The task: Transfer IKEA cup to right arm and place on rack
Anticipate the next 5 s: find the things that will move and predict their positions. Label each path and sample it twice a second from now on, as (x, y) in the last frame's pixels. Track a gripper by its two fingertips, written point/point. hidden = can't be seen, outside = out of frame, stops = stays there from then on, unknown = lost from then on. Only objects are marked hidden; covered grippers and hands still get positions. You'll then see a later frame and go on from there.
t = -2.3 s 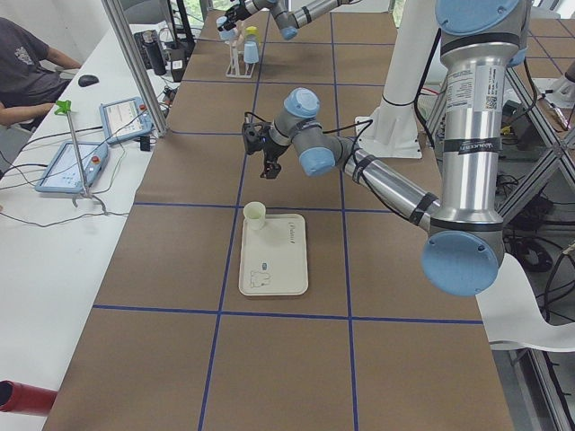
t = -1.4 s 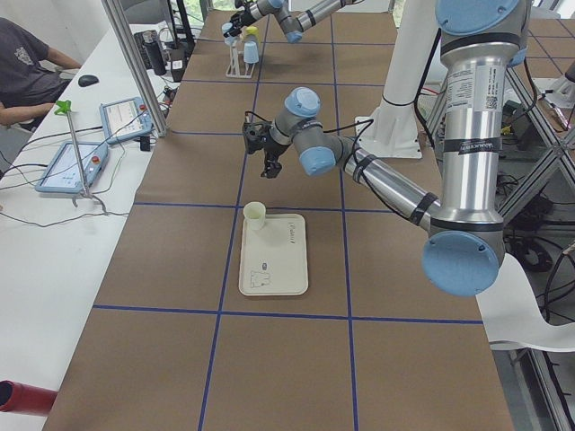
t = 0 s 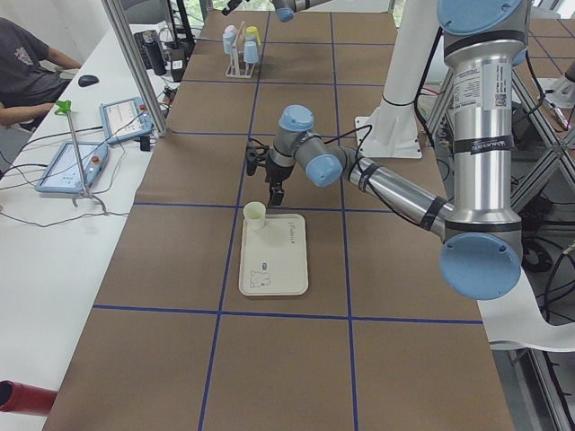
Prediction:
cream plastic cup: (254, 215) (254, 215) (254, 215) (254, 215) (254, 215) (254, 215) (254, 215) (254, 215) (254, 215) (251, 202) (246, 185)
robot's left gripper: (270, 206)/(268, 183) (264, 223)/(263, 202) (255, 226)/(254, 206) (251, 227)/(251, 207) (251, 230)/(250, 212) (251, 230)/(251, 213) (254, 230)/(254, 213) (256, 230)/(256, 214) (257, 229)/(257, 217) (263, 222)/(263, 217) (255, 207)/(255, 206)
robot's right gripper: (223, 15)/(224, 16) (232, 19)/(236, 27) (236, 26)/(240, 37) (236, 31)/(240, 42) stops

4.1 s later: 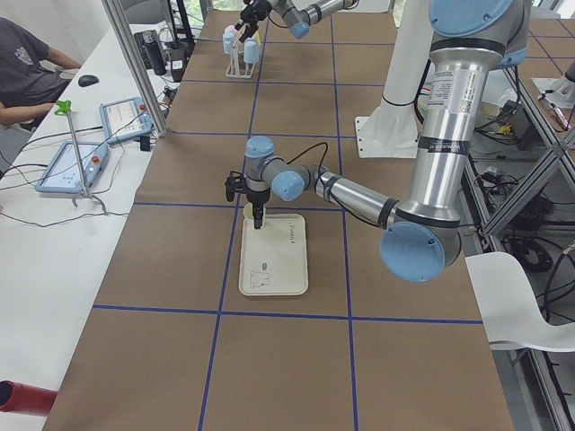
cream plastic cup: (254, 215) (250, 199) (246, 182) (241, 166) (247, 134) (254, 101) (264, 76) (277, 64) (283, 59) (285, 55) (285, 53)
robot's left gripper: (258, 228)/(258, 217) (262, 219)/(262, 217) (254, 203)/(254, 202) (247, 168)/(247, 168) (248, 134)/(247, 133) (255, 104)/(255, 104) (271, 84)/(271, 83) (284, 73)/(284, 72) (290, 67)/(290, 66) (290, 62)/(290, 61) (289, 61)/(289, 60)
robot's right gripper: (237, 31)/(240, 42) (236, 31)/(240, 42) (236, 31)/(240, 42) (239, 32)/(244, 45) (249, 34)/(254, 50) (256, 37)/(262, 54) (261, 38)/(268, 57) (264, 38)/(272, 57) (267, 41)/(275, 60) stops

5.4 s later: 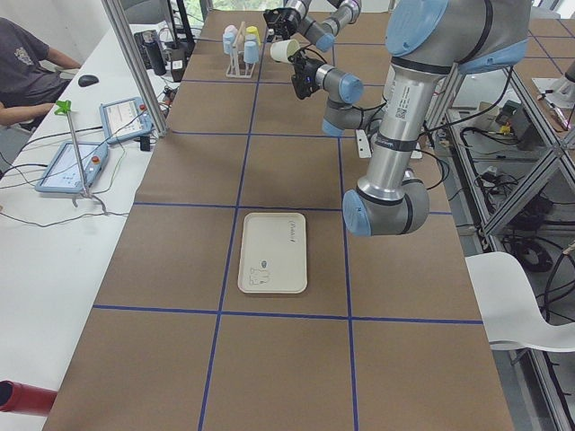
cream plastic cup: (285, 51) (284, 51) (284, 50) (283, 49) (282, 48) (268, 46) (250, 43) (233, 41) (226, 38) (223, 34) (219, 29)
robot's left gripper: (289, 60)/(288, 59) (288, 59)/(288, 58) (287, 59)/(287, 58) (287, 58)/(287, 57) (288, 62)/(285, 47) (290, 67)/(285, 44) (288, 73)/(284, 50) (279, 86)/(277, 61) (269, 106)/(267, 83) (261, 127)/(258, 107) (261, 133)/(259, 116)
robot's right gripper: (269, 44)/(278, 62) (269, 44)/(278, 62) (270, 43)/(278, 62) (269, 44)/(277, 62) (269, 47)/(274, 60) (259, 41)/(265, 54) (235, 35)/(240, 46) (220, 36)/(224, 41) (214, 33)/(217, 34) (212, 29)/(215, 23) (213, 26)/(216, 17)

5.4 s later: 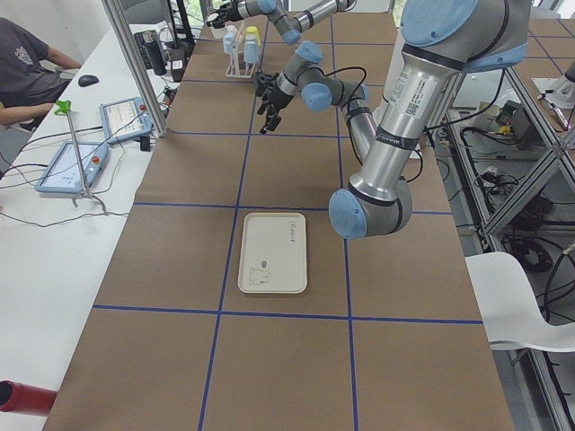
cream plastic cup: (217, 26) (215, 28) (213, 30) (218, 34) (223, 38) (227, 45) (229, 50) stops
robot's left gripper: (261, 134)/(259, 116) (262, 133)/(260, 116) (263, 134)/(260, 117) (263, 135)/(261, 117) (263, 134)/(261, 117) (264, 134)/(261, 117) (264, 134)/(261, 116) (263, 135)/(261, 118) (257, 135)/(256, 119) (245, 156)/(249, 139) (233, 196)/(242, 175)
robot's right gripper: (208, 25)/(212, 17) (204, 29)/(207, 21) (205, 31)/(209, 22) (209, 34)/(213, 26) (215, 38)/(218, 30) (217, 41)/(220, 33) (217, 43)/(221, 31) (218, 38)/(220, 27) (226, 17)/(227, 8) (245, 3)/outside (262, 10)/(261, 6)

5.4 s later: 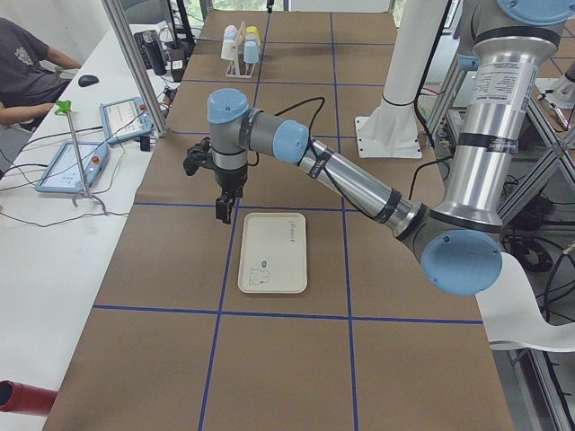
robot's left gripper: (228, 222)/(239, 198) (230, 258)/(246, 232) (230, 280)/(245, 251) (229, 318)/(243, 287) (236, 343)/(248, 309) (230, 320)/(238, 287) (233, 302)/(238, 270) (240, 305)/(245, 274) (244, 306)/(248, 275) stops
robot's right gripper: (269, 14)/(268, 10) (273, 7)/(270, 1) outside outside outside outside stops

